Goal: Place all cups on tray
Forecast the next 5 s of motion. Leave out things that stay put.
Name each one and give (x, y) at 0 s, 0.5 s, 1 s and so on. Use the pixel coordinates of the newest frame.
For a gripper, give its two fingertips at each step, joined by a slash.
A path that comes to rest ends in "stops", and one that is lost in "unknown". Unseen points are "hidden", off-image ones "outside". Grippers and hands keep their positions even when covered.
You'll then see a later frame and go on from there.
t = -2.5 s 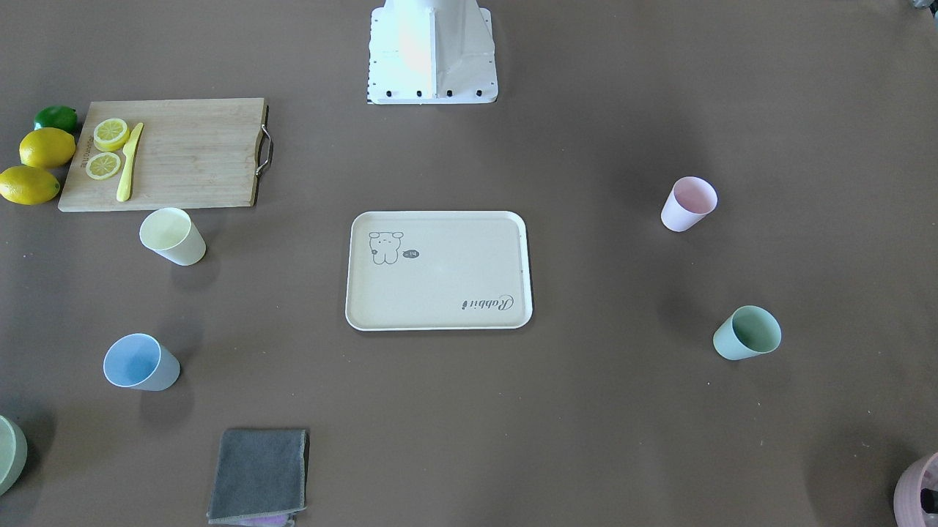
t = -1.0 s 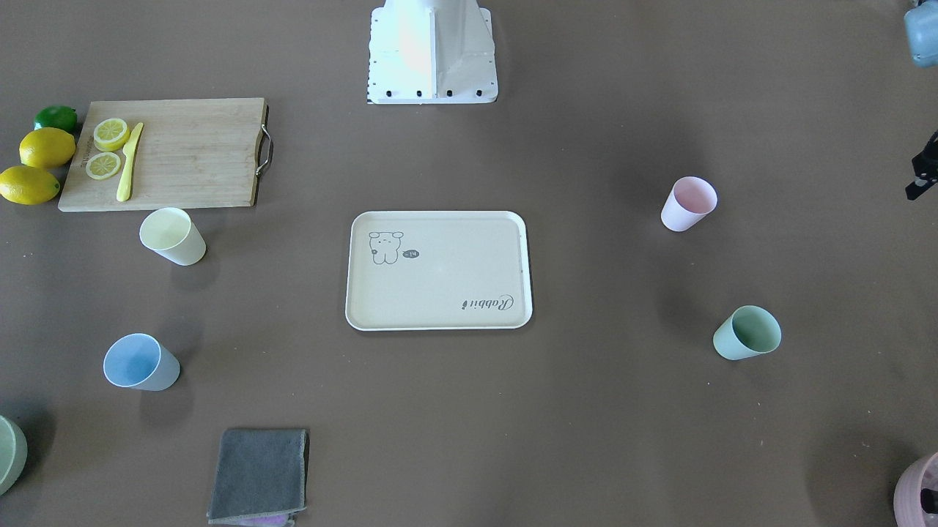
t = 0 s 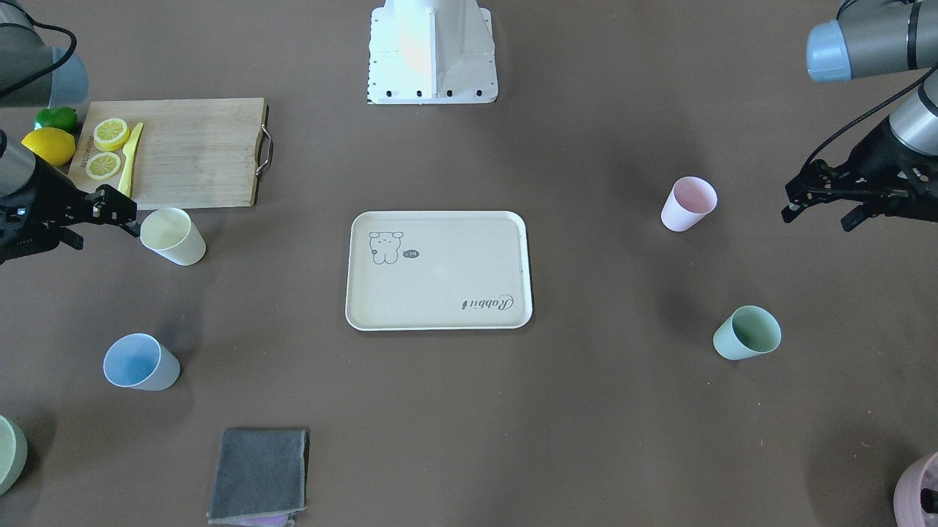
cream cup: (173, 237) (176, 237) (192, 239) (235, 244) (287, 246) (319, 240) (352, 234) (371, 230) stops
pink cup: (689, 203) (689, 203) (689, 203) (689, 203) (678, 206) (653, 212) (627, 218) (585, 224) (517, 231) (496, 233) (488, 233)
robot's left gripper: (837, 224)/(783, 215) (835, 225)/(780, 217) (807, 221)/(755, 215) (764, 210)/(717, 203) (735, 203)/(696, 196) (710, 200)/(699, 197) (682, 197)/(681, 197) (598, 217)/(597, 216) (529, 223)/(527, 223) (512, 227)/(511, 227) (517, 228)/(491, 226)
robot's right gripper: (137, 232)/(83, 244) (156, 232)/(113, 241) (156, 237)/(153, 238) (208, 246)/(207, 246) (275, 252)/(274, 252) (326, 242)/(324, 242) (344, 231)/(343, 231) (354, 228)/(337, 230) (304, 249)/(251, 256) (178, 322)/(118, 332) (111, 356)/(50, 363)

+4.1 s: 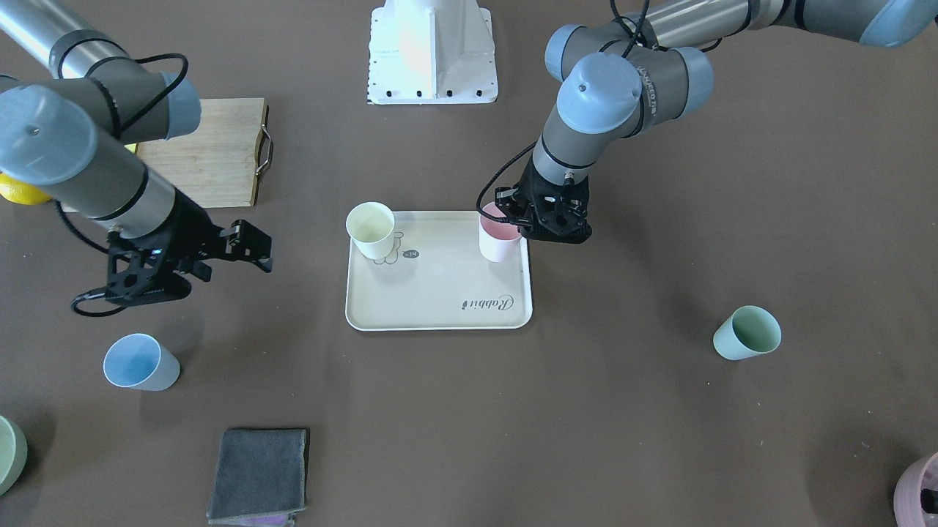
blue cup: (141, 363) (141, 363) (141, 363) (141, 363) (177, 350) (277, 318) (368, 288) (397, 273) stops
green cup: (747, 334) (747, 334) (747, 334) (747, 334) (747, 334) (747, 334) (747, 334) (747, 334) (747, 334) (674, 311) (579, 280)
robot's left gripper: (523, 224)/(522, 224) (509, 227)/(508, 227) (522, 227)/(487, 225) (541, 226)/(489, 224) (636, 261)/(579, 255) (779, 291)/(718, 280) (865, 324)/(801, 310) (830, 332)/(771, 322) (773, 327)/(732, 319) (725, 320)/(724, 320) (586, 268)/(584, 268)
robot's right gripper: (276, 264)/(220, 272) (151, 336)/(89, 345) (111, 358)/(53, 365) (140, 353)/(91, 358) (156, 348)/(146, 350) (235, 334)/(233, 334) (359, 278)/(358, 278) (380, 266)/(379, 266) (386, 263)/(367, 263) (383, 254)/(327, 254) (299, 263)/(242, 264)

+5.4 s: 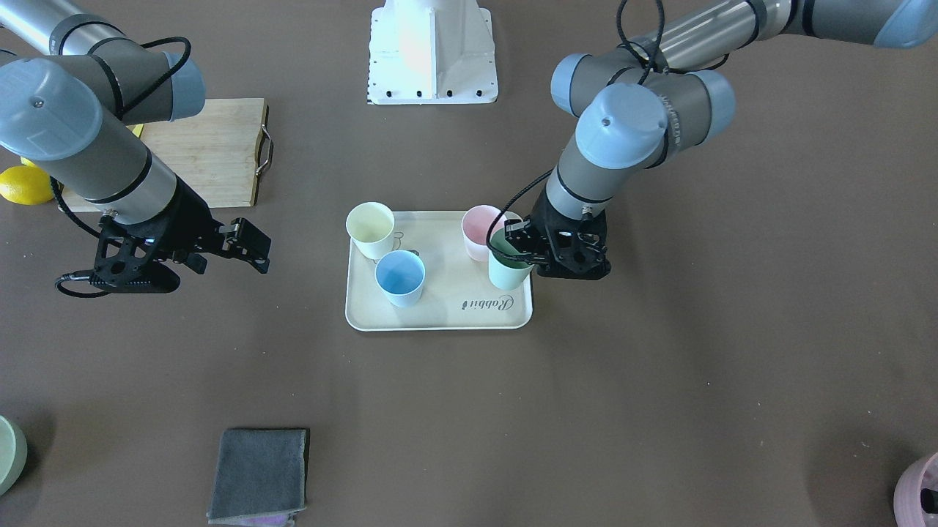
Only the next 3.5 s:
green cup: (511, 259) (496, 282) stops
robot's left gripper: (524, 258)/(522, 258) (513, 272)/(510, 272) (572, 276)/(536, 274) (807, 261)/(742, 248) outside/(922, 208) outside outside outside
robot's right gripper: (260, 268)/(202, 269) (257, 265)/(199, 266) (203, 272)/(143, 274) (32, 271)/outside outside outside stops

